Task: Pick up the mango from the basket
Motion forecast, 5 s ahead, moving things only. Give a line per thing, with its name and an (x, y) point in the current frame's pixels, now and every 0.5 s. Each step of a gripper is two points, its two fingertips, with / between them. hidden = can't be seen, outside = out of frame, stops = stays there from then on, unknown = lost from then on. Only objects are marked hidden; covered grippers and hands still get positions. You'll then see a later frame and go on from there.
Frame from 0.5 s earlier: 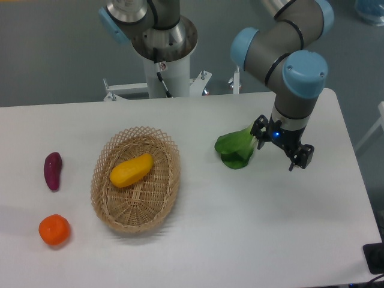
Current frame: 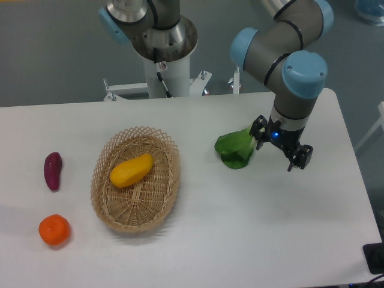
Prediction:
yellow mango: (131, 170) (131, 170) (131, 170) (131, 170) (131, 170) (131, 170) (131, 170) (137, 169) (164, 166) (204, 161) (239, 156)
gripper: (291, 167)/(262, 148) (267, 175)/(238, 156) (217, 185)/(190, 164) (168, 182)/(144, 160) (144, 179)/(122, 157) (137, 185)/(115, 164) (136, 184)/(115, 164) (126, 177)/(123, 174) (154, 177)/(151, 174) (200, 172)/(195, 169) (238, 164)/(233, 160)

